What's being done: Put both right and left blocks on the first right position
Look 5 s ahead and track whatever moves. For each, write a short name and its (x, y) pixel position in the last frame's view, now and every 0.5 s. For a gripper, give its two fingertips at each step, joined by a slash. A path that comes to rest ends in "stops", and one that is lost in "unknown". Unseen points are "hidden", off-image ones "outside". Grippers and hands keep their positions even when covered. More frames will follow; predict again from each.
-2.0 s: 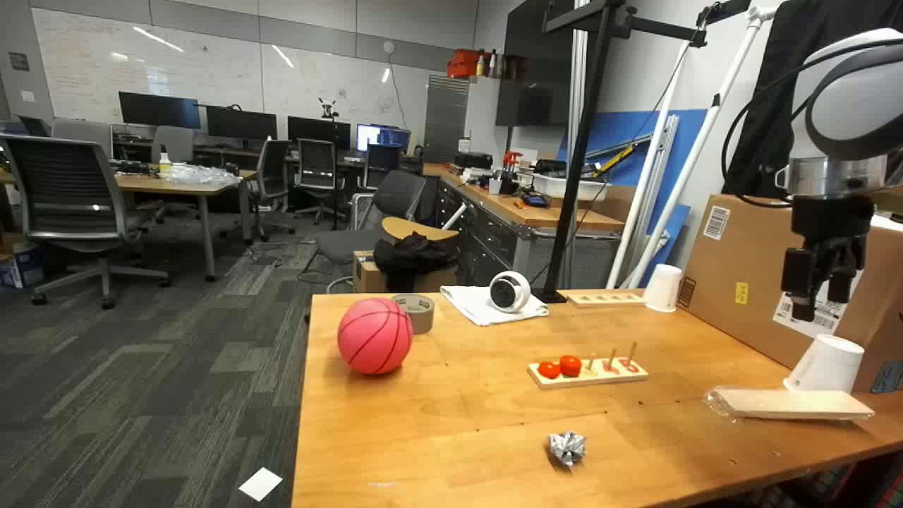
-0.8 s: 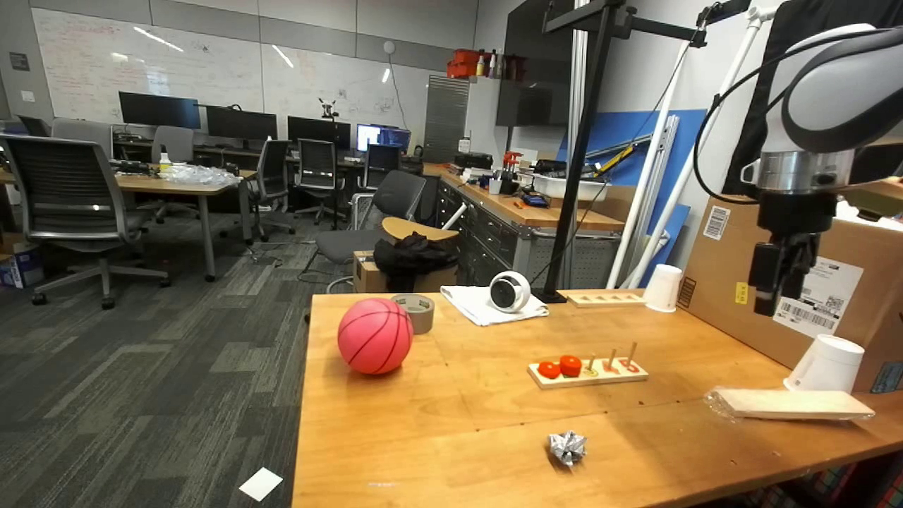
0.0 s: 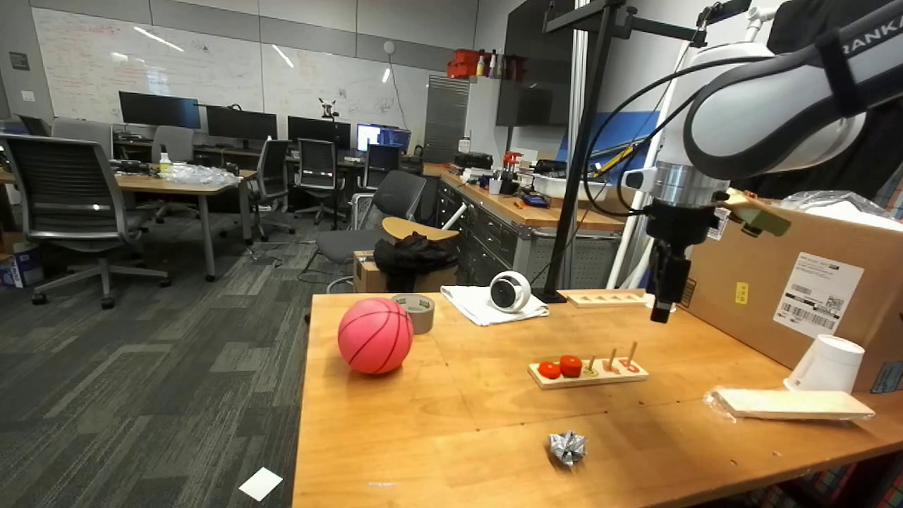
gripper: (654, 293)/(660, 320) (582, 291)/(600, 319) (561, 297)/(584, 325) (561, 308)/(586, 336) (558, 325)/(585, 352) (555, 329)/(583, 355) (555, 339)/(583, 364) (556, 339)/(584, 364) (561, 344)/(589, 369) (558, 345)/(586, 369) (559, 352)/(580, 370)

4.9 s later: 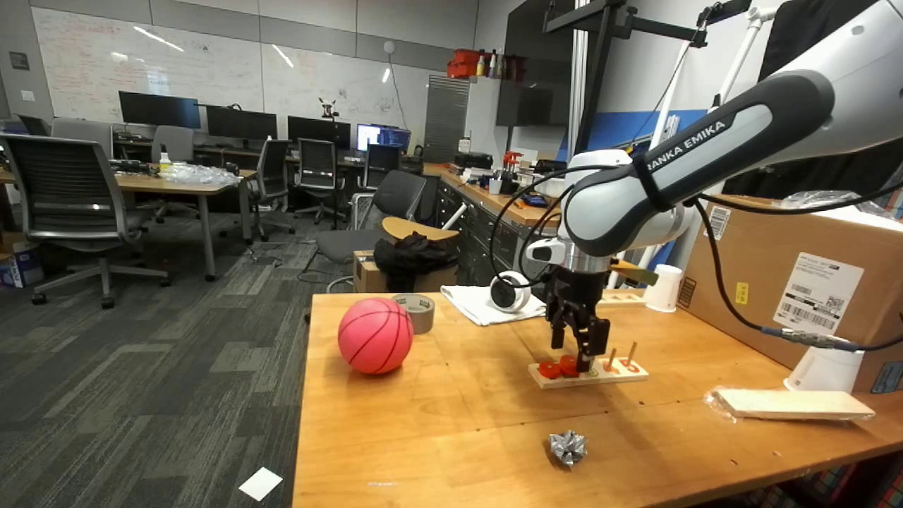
tall red ring block: (570, 365) (566, 360) (563, 356) (562, 334) (591, 317) (618, 311) (629, 313) (633, 315) (632, 315) (633, 317) (631, 324)
flat red ring block: (549, 370) (545, 366) (541, 362) (537, 357) stops
gripper: (558, 348)/(583, 370) (562, 358)/(575, 370) (560, 354)/(572, 366) (556, 333)/(567, 344) (586, 313)/(598, 323) (618, 310)/(629, 319) (626, 310)/(637, 318) (634, 316)/(644, 324) (628, 313)/(639, 322) (631, 315)/(642, 324) (629, 322)/(640, 332)

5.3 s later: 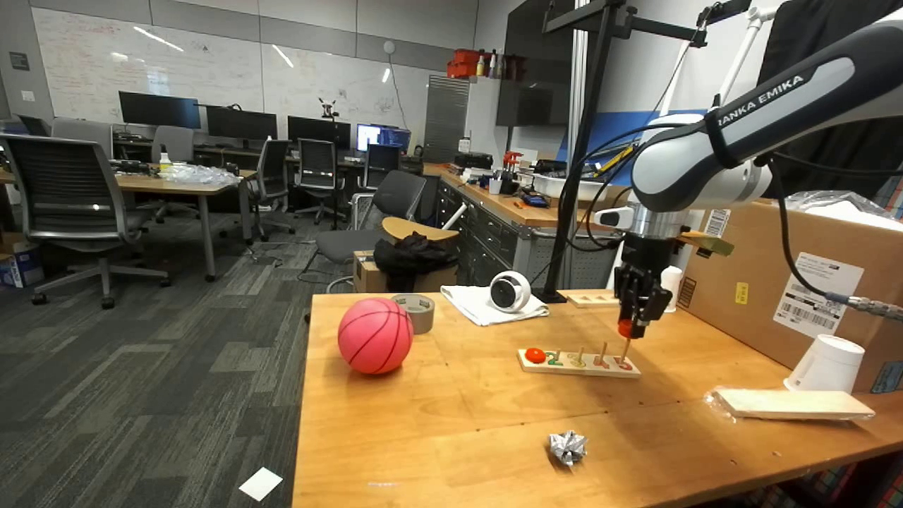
tall red ring block: (628, 327) (624, 330) (621, 333) (624, 333) (632, 336) (636, 340) (635, 342) (632, 352) (630, 361) stops
gripper: (626, 326)/(637, 336) (625, 332)/(636, 342) (619, 331)/(630, 341) (620, 331)/(632, 341) (631, 335)/(644, 345) (633, 338)/(645, 348) (632, 338)/(645, 349) (625, 344)/(647, 362) (618, 348)/(647, 371) (588, 340)/(618, 364) (566, 336)/(596, 361)

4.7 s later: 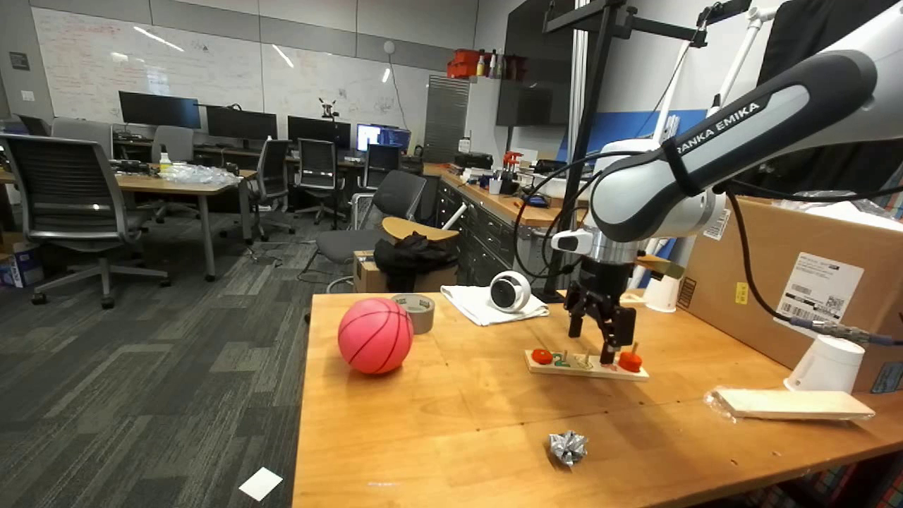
flat red ring block: (542, 356) (542, 356) (542, 356) (542, 356) (542, 356) (543, 356) (545, 354) (563, 331) (594, 316) (625, 317) (646, 330)
gripper: (576, 338)/(607, 362) (556, 334)/(585, 358) (545, 333)/(568, 357) (541, 338)/(562, 363) (540, 345)/(557, 365) (544, 352)/(553, 364) (545, 350)/(555, 361) (560, 326)/(569, 337) (594, 314)/(602, 324) (631, 309)/(640, 318) (651, 325)/(660, 335)

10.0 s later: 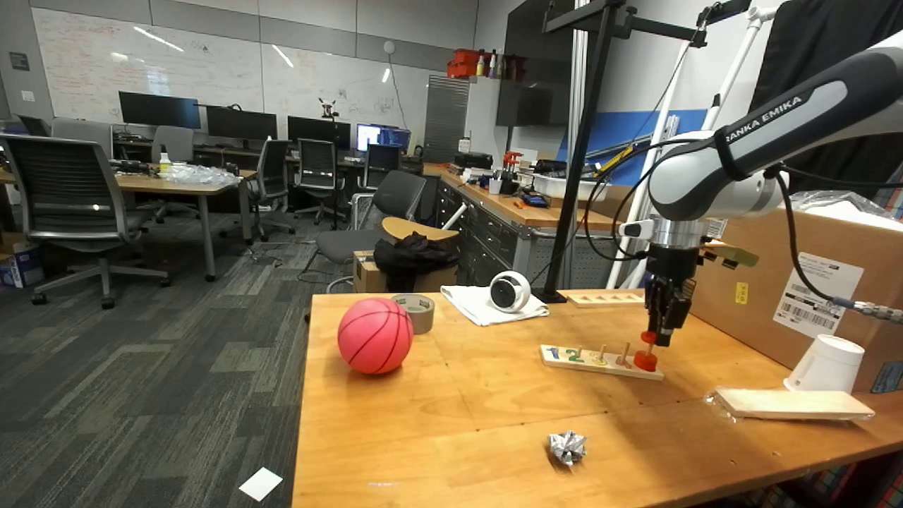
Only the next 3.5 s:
flat red ring block: (650, 337) (652, 347) (653, 360) stops
gripper: (655, 336)/(663, 345) (657, 344)/(665, 354) (657, 357)/(667, 368) (650, 343)/(670, 366) (646, 338)/(667, 366) (646, 360)/(670, 394) stops

